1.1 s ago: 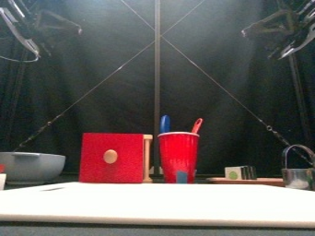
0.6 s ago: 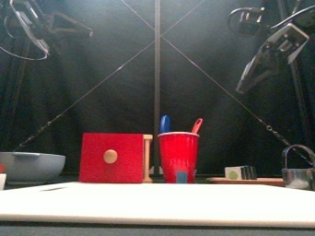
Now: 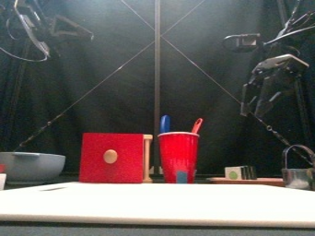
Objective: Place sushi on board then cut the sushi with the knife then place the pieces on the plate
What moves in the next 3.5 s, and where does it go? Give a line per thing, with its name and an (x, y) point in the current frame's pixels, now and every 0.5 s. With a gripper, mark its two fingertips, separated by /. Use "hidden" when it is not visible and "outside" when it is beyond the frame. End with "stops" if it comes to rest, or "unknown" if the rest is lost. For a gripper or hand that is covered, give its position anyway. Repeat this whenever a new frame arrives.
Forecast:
green toy sushi roll: (241, 173) (241, 173) (241, 173) (242, 173) (243, 157) (246, 130) (244, 119) (228, 129)
robot's left gripper: (85, 42)/(85, 42) (86, 52)/(86, 51) (84, 61)/(84, 61) (83, 65)/(83, 65) (83, 65)/(83, 65) (83, 67)/(83, 67) (83, 67)/(83, 67) (84, 64)/(84, 64)
robot's right gripper: (250, 116)/(238, 115) (253, 140)/(233, 133) (250, 166)/(226, 158) (249, 180)/(225, 172) (249, 177)/(230, 171) (251, 128)/(234, 129) (246, 110)/(234, 121) (210, 108)/(226, 130)

